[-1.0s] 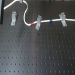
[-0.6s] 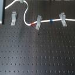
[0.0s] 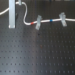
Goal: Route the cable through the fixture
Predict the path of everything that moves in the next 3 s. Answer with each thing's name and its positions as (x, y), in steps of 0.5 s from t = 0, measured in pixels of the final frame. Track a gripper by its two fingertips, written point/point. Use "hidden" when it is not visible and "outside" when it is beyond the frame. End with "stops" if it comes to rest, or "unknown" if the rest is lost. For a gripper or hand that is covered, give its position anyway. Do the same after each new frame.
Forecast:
white cable with colored bands: (31, 24) (31, 23) (32, 23) (33, 23) (35, 22) (35, 22) (35, 22)
robot gripper: (20, 5)/(20, 4) (17, 8)/(18, 6) (14, 13)/(15, 11) (12, 14)/(13, 12) (10, 15)/(10, 13) (9, 16)/(9, 14) (9, 17)/(10, 15)

